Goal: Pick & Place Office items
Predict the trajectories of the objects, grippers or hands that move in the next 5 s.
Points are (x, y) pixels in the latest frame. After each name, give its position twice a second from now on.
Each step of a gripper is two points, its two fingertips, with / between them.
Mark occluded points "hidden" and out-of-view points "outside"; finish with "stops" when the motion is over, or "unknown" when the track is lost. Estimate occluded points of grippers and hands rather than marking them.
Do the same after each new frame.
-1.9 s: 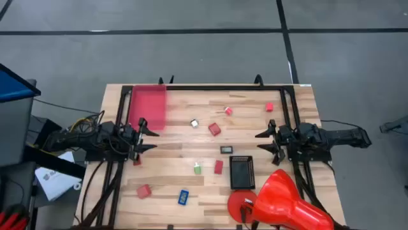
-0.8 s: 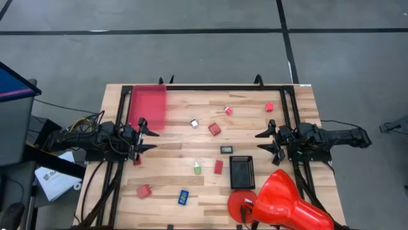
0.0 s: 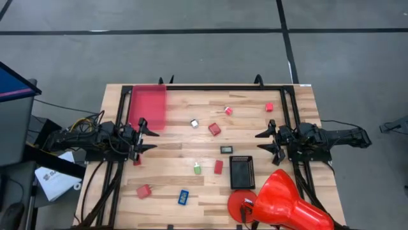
robot's left gripper: (159, 136)/(157, 145) (144, 125)/(138, 132) (142, 111)/(138, 117) (148, 111)/(143, 114) (153, 112)/(147, 117) (124, 97)/(120, 106) (148, 87)/(149, 93) (167, 104)/(168, 110) (172, 93)/(172, 100) stops
robot's right gripper: (257, 145)/(255, 137) (257, 145)/(255, 137) (258, 144)/(256, 136) (269, 116)/(264, 115) (304, 108)/(293, 104) (355, 99)/(343, 88) (302, 92)/(306, 90) (274, 115)/(282, 112) (270, 112)/(280, 111) (263, 108)/(273, 107) (263, 105)/(273, 105)

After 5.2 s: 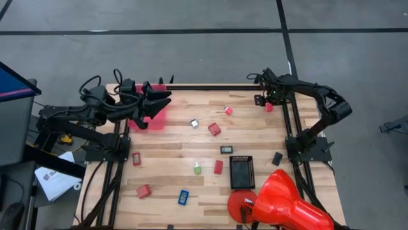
pink cube charger: (269, 107) (269, 107) (268, 107) (268, 107) (267, 107) (267, 107) (267, 106) (263, 111) (262, 111) (261, 112) (260, 114)
robot's right gripper: (263, 105)/(273, 105) (263, 105)/(273, 104) (264, 107)/(273, 107) (263, 110)/(272, 109) (262, 111)/(272, 109) (263, 109)/(271, 109) (264, 109)/(270, 109) (259, 114)/(265, 113) (258, 112)/(266, 112) (255, 111)/(262, 112) (255, 118)/(260, 118)

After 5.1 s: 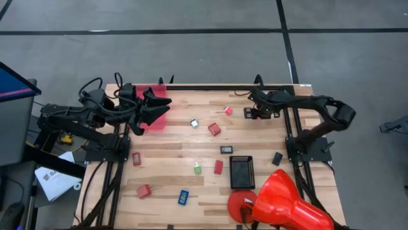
pink cube charger: (259, 114) hidden (252, 113) (238, 121) (226, 123) (219, 119) (218, 114) (216, 110) (211, 105) (190, 101) (169, 97)
robot's left gripper: (171, 100)/(169, 107) (177, 108)/(177, 113) (206, 116)/(210, 123) (221, 115)/(221, 121) (221, 114)/(221, 119) (222, 115)/(220, 120) (221, 116)/(221, 119) (221, 116)/(221, 118) (211, 96)/(212, 99) (163, 100)/(167, 103) (157, 102)/(162, 101)
robot's right gripper: (253, 117)/(258, 117) (244, 115)/(247, 114) (248, 121)/(247, 120) (234, 126)/(232, 126) (221, 127)/(220, 126) (215, 125)/(215, 124) (215, 123)/(215, 122) (215, 123)/(215, 121) (216, 128)/(218, 126) (231, 131)/(235, 129) (244, 120)/(247, 118)

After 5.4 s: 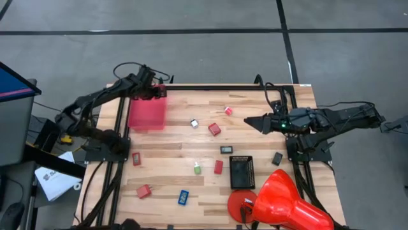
robot's left gripper: (156, 96)/(161, 96) (155, 93)/(160, 93) (154, 90)/(161, 90) (159, 89)/(167, 91) (172, 119)/(176, 126) (161, 159)/(166, 166) (143, 185)/(148, 192) (144, 196)/(146, 206) (144, 191)/(147, 200) (143, 187)/(147, 198) (141, 185)/(147, 199)
robot's right gripper: (244, 120)/(247, 119) (244, 122)/(247, 120) (244, 122)/(247, 120) (244, 121)/(247, 119) (244, 120)/(247, 118) (245, 124)/(247, 121) (247, 126)/(248, 124) (248, 125)/(248, 123) (248, 127)/(249, 125) (249, 130)/(249, 127) (251, 133)/(251, 130)

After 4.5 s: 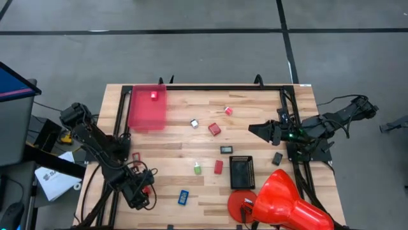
red wall charger: (144, 191) (144, 190) (144, 188) (153, 187) (170, 151) (165, 95) (152, 90) (146, 95) (145, 98) stops
robot's left gripper: (143, 187)/(147, 198) (141, 185)/(147, 199) (141, 185)/(146, 196) (151, 189)/(154, 196) (182, 149)/(184, 155) (164, 88)/(171, 90) (144, 93)/(152, 93) (141, 98)/(149, 99) (140, 97)/(148, 97) (140, 97)/(149, 96) (157, 101)/(164, 103)

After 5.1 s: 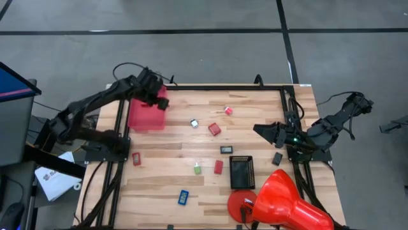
green cube charger: (197, 169) (197, 169) (197, 169) (197, 169) hidden hidden (209, 165) (210, 165) (210, 165) (210, 165) hidden
robot's left gripper: (163, 104)/(169, 107) (171, 153)/(172, 158) (183, 174)/(184, 182) (198, 175)/(203, 178) (200, 169)/(206, 171) (193, 170)/(199, 172) (199, 169)/(205, 171) (194, 143)/(200, 147) (157, 119)/(163, 121) (151, 119)/(158, 122) (143, 115)/(149, 118)
robot's right gripper: (254, 128)/(255, 126) (255, 126)/(256, 124) (254, 127)/(255, 125) (256, 130)/(256, 127) (256, 132)/(256, 129) (256, 132)/(256, 129) (256, 132)/(256, 129) (255, 138)/(258, 135) (225, 159)/(232, 156) (201, 159)/(211, 154) (204, 172)/(214, 168)

